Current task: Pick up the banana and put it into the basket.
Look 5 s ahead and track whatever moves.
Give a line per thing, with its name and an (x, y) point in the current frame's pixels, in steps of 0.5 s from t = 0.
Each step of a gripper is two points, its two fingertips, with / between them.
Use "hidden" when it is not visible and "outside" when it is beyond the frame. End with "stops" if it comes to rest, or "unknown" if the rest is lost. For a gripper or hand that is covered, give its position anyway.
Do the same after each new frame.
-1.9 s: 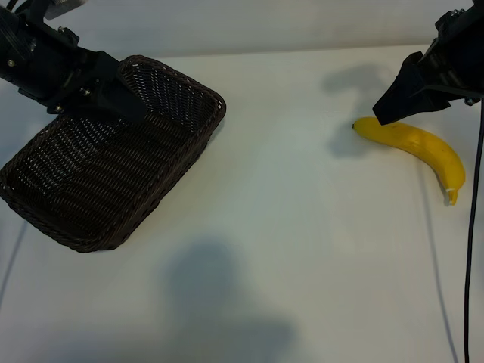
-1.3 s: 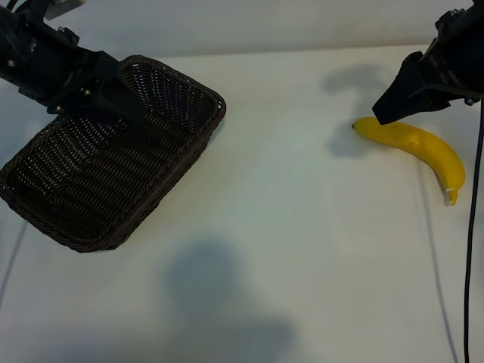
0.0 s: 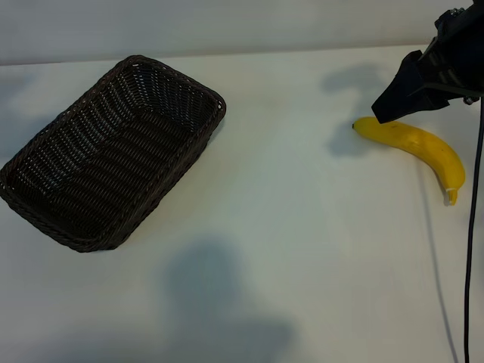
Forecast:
dark brown wicker basket: (113, 154) (113, 154) (113, 154) (113, 154) (113, 154) (121, 144) (140, 114) (187, 121) (242, 135) (248, 140) (249, 141)
robot's left gripper: outside outside outside outside/(2, 193) (0, 218)/(23, 191) (48, 219)/(61, 204) (53, 168)/(61, 160) (94, 135)/(104, 131) (155, 143)/(164, 141) (160, 148)/(173, 144) (127, 110)/(161, 104)

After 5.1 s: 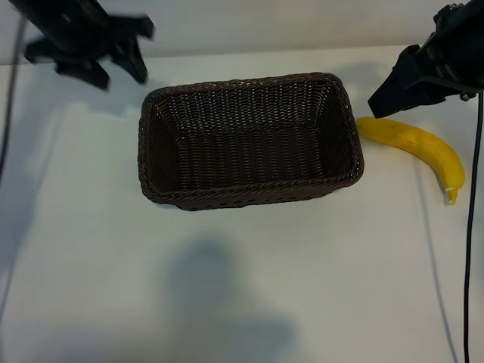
yellow banana: (418, 147) (418, 147) (418, 147) (418, 147) (418, 147) (418, 147) (422, 140) (430, 121) (439, 102) (357, 90) (291, 97)
robot's left gripper: (112, 85)/(147, 79) (128, 119)/(158, 109) (146, 148)/(173, 140) (138, 124)/(166, 118) (135, 125)/(163, 120) (134, 125)/(162, 120) (134, 125)/(162, 120) (134, 121)/(163, 117) (134, 120)/(162, 115) (134, 129)/(162, 125) (134, 129)/(162, 125)
robot's right gripper: (376, 109)/(399, 102) (376, 109)/(399, 102) (408, 128)/(426, 109) (412, 112)/(430, 90) (414, 144)/(430, 124) (409, 145)/(427, 125) (406, 150)/(424, 130) (408, 160)/(423, 145) (430, 110)/(450, 95) (348, 71)/(368, 64) (282, 103)/(302, 94)

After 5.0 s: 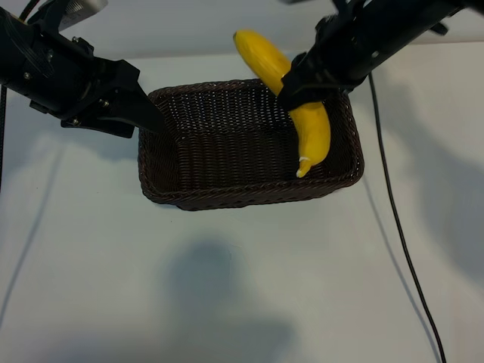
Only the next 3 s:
yellow banana: (291, 97) (287, 114) (289, 152) stops
robot's right gripper: (282, 103)/(302, 94) (278, 121)/(298, 113) (291, 123)/(316, 112) (331, 100)/(358, 85) (390, 116)/(418, 102) (383, 106)/(410, 93) (380, 105)/(407, 92)

